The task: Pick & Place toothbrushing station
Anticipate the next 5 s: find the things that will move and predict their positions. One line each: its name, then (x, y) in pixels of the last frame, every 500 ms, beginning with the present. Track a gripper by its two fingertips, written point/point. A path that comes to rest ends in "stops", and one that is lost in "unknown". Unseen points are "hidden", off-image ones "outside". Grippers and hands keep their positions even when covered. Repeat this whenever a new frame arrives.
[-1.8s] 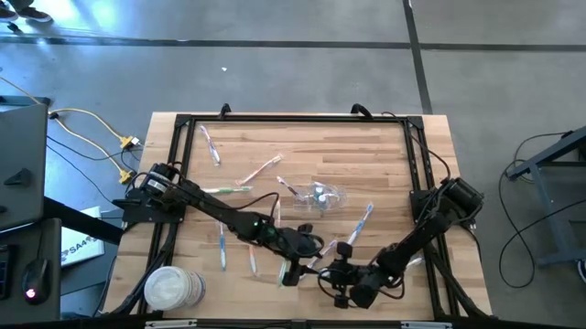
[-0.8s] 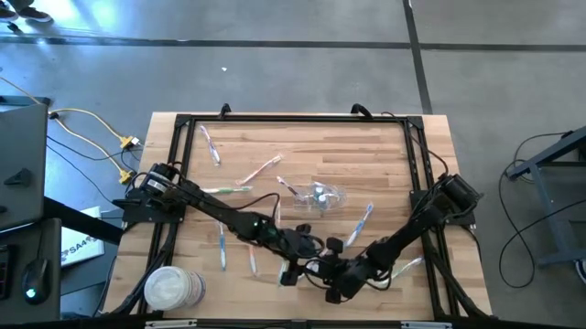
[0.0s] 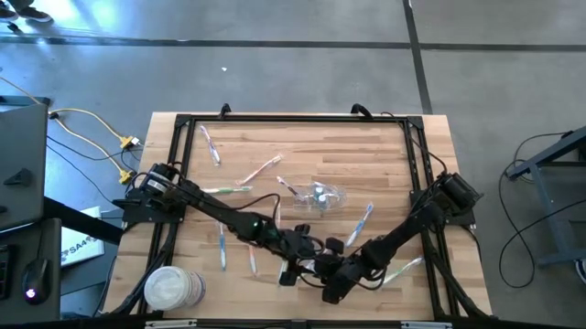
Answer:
wrapped light blue toothbrush: (309, 266) (309, 267) (310, 268) (310, 269) (310, 269) (310, 269) (312, 261) (314, 247) (315, 225) (315, 206) (316, 204)
robot's left gripper: (318, 257)/(314, 272) (317, 258)/(313, 273) (321, 262)/(317, 277) (321, 262)/(317, 276) (318, 266)/(317, 272) (318, 266)/(317, 272) (317, 266)/(316, 272) (312, 252)/(310, 258) (317, 220)/(315, 226) (318, 198)/(316, 203) (315, 201)/(311, 206)
robot's right gripper: (313, 275)/(314, 271) (313, 273)/(314, 269) (313, 273)/(314, 269) (314, 273)/(314, 269) (314, 273)/(314, 269) (314, 276)/(315, 269) (322, 277)/(324, 265) (339, 280)/(342, 272) (342, 287)/(344, 280) (342, 293)/(344, 286) (341, 295)/(343, 288)

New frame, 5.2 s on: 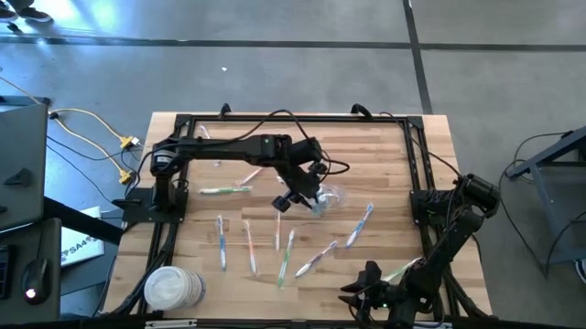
wrapped light blue toothbrush: (317, 207) (315, 199) (315, 196) (315, 193) (315, 191) (317, 189) (319, 187) stops
robot's left gripper: (316, 202)/(312, 207) (316, 196)/(312, 200) (317, 189)/(313, 193) (314, 190)/(311, 194) (315, 189)/(311, 193) (312, 188)/(307, 194) (316, 185)/(309, 195) (318, 181)/(312, 192) (308, 199)/(302, 211) (272, 240)/(267, 253) (255, 239)/(260, 251)

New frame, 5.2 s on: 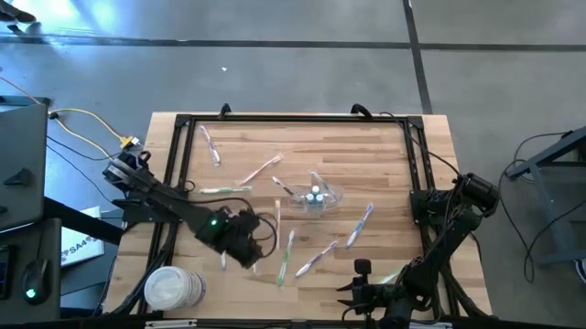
wrapped orange toothbrush: (251, 248) (251, 248) (251, 248) (250, 247) (248, 246) (246, 245) (246, 244) (258, 225) hidden hidden (300, 192)
robot's left gripper: (245, 228)/(252, 238) (250, 239)/(259, 244) (246, 236)/(256, 240) (245, 236)/(255, 239) (244, 238)/(254, 241) (241, 240)/(242, 241) (251, 235)/(252, 235) (266, 214)/(266, 214) (279, 184)/(279, 184) (304, 192)/(304, 192) (310, 184)/(310, 184)

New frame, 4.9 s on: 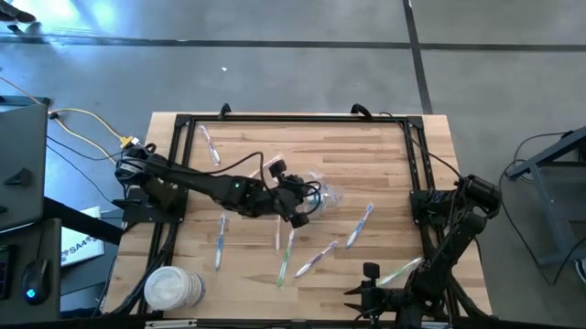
wrapped orange toothbrush: (301, 192) (295, 190) (289, 188) (291, 185) (299, 181) (299, 186) (299, 191) (299, 196) stops
robot's left gripper: (310, 185)/(310, 185) (301, 177)/(301, 177) (280, 177)/(280, 177) (296, 183)/(296, 183) (303, 175)/(303, 175) (305, 180)/(305, 180) (301, 186)/(301, 186) (304, 193)/(304, 193) (301, 192)/(301, 192) (301, 196)/(301, 196) (300, 189)/(302, 194)

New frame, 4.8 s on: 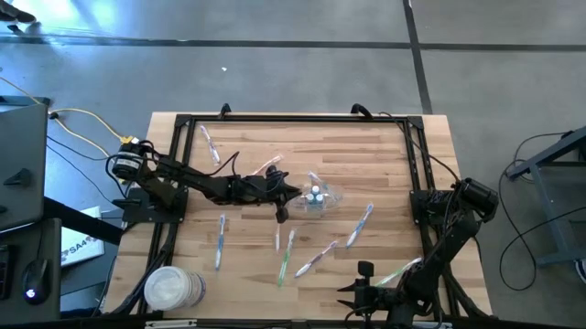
robot's left gripper: (301, 191)/(302, 193) (303, 187)/(304, 194) (303, 183)/(305, 190) (298, 207)/(298, 216) (294, 226)/(293, 235) stops
robot's right gripper: (339, 300)/(339, 292) (339, 300)/(339, 292) (339, 300)/(339, 292) (345, 302)/(345, 294) (383, 308)/(385, 301) (406, 295)/(410, 289) (397, 277)/(399, 271) (393, 281)/(394, 272) (388, 282)/(390, 268) (385, 282)/(386, 269) (382, 279)/(382, 277)

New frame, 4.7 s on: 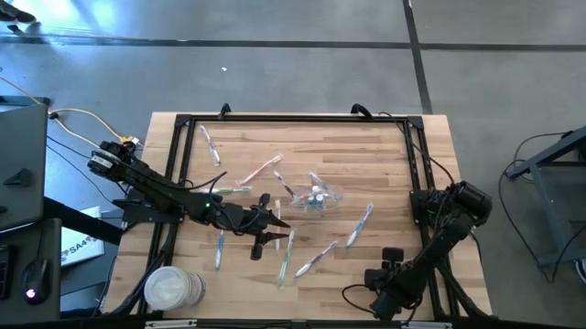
wrapped green toothbrush: hidden hidden hidden (354, 279) (356, 287) (341, 301) (340, 302) (339, 303) (338, 305) (340, 313) (342, 322)
robot's left gripper: (291, 228)/(290, 236) (291, 228)/(290, 236) (291, 228)/(290, 236) (296, 243)/(294, 251) (315, 266)/(312, 272) (334, 303)/(330, 308) (338, 302)/(334, 308) (339, 300)/(334, 305) (341, 294)/(336, 299) (340, 296)/(335, 303) (341, 296)/(336, 305)
robot's right gripper: (385, 281)/(385, 271) (379, 277)/(379, 276) (373, 268)/(373, 267) (348, 285)/(348, 284) (358, 290)/(358, 289) (338, 325)/(338, 324) outside outside outside outside outside

